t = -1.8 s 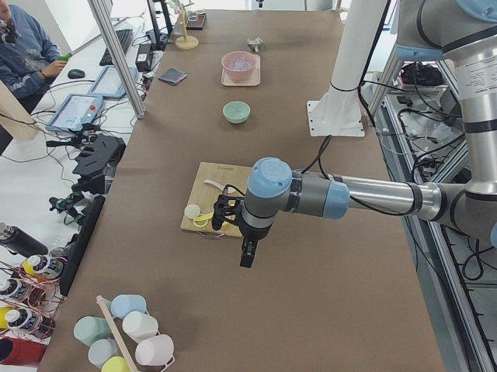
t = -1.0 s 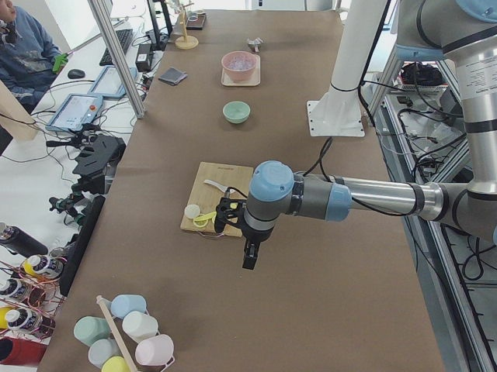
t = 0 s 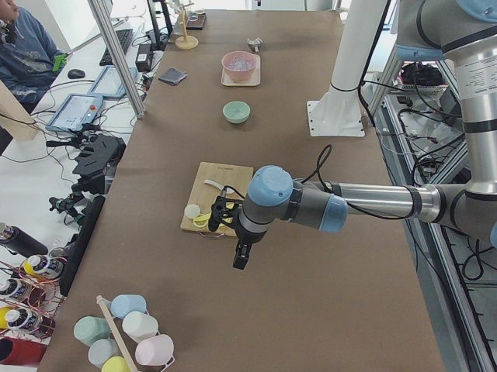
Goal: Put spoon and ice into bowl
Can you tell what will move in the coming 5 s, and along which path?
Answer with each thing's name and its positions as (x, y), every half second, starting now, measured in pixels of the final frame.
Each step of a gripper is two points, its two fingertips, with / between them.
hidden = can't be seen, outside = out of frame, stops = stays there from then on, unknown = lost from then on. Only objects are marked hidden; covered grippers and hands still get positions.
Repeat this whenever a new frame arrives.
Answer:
robot's left gripper: (237, 263)/(244, 235) (234, 260)/(241, 232) (231, 252)/(239, 225) (232, 252)/(240, 224) (231, 250)/(240, 223) (229, 247)/(238, 220) (230, 247)/(238, 219) (230, 245)/(239, 218) (232, 245)/(240, 217) (226, 236)/(233, 209) (198, 207)/(208, 186)
robot's right gripper: (260, 6)/(257, 1) (257, 6)/(254, 2) (246, 18)/(244, 13) (238, 42)/(238, 37) (239, 61)/(238, 55) (238, 64)/(236, 58) stops

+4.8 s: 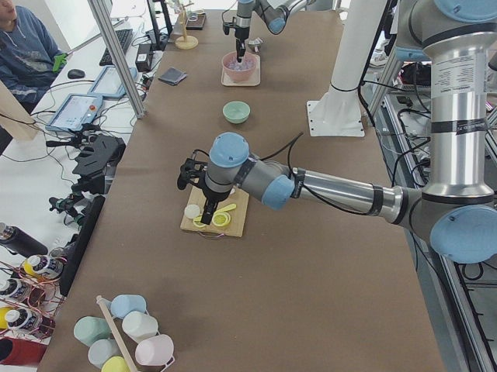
white spoon: (221, 187) (221, 187) (221, 187) (221, 187) (221, 187) (221, 179) (221, 169) (222, 159) (224, 146) (226, 132) (229, 118)
clear ice cube: (239, 61) (238, 71) (238, 81) (237, 90) (237, 95) (236, 98) (235, 100) (233, 102) (233, 105) (234, 110) (234, 115)
robot's left gripper: (206, 219)/(214, 195) (196, 193)/(206, 176) (203, 189)/(213, 176) (208, 189)/(216, 179) (212, 189)/(219, 181) (215, 186)/(217, 183) (214, 182)/(216, 180) (213, 168)/(214, 165) (221, 135)/(222, 133) (231, 112)/(232, 110) (231, 106)/(233, 102)
robot's right gripper: (239, 63)/(239, 61) (236, 67)/(235, 65) (236, 80)/(236, 78) (236, 90)/(236, 87) (236, 94)/(237, 91) (236, 98)/(237, 96) (235, 100)/(235, 97) (231, 103)/(232, 100) (235, 92)/(236, 86) (236, 68)/(236, 62) (239, 56)/(239, 50)

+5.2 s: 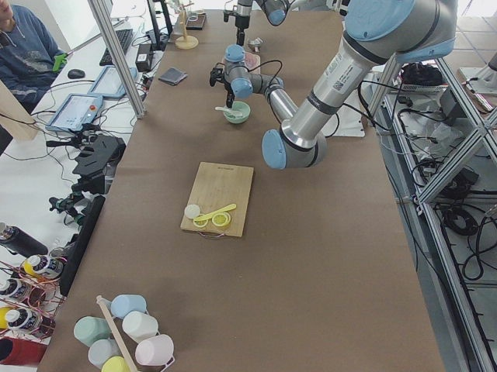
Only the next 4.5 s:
robot's left gripper: (230, 108)/(232, 99) (218, 120)/(222, 106) (207, 144)/(217, 130) (209, 197)/(223, 180) (227, 247)/(238, 224) (234, 265)/(241, 237) (231, 264)/(238, 236) (233, 267)/(240, 239) (234, 269)/(240, 241) (235, 271)/(241, 243)
robot's right gripper: (239, 53)/(238, 47) (237, 47)/(236, 41) (235, 33)/(232, 27) (235, 20)/(232, 14) (240, 11)/(237, 4) stops

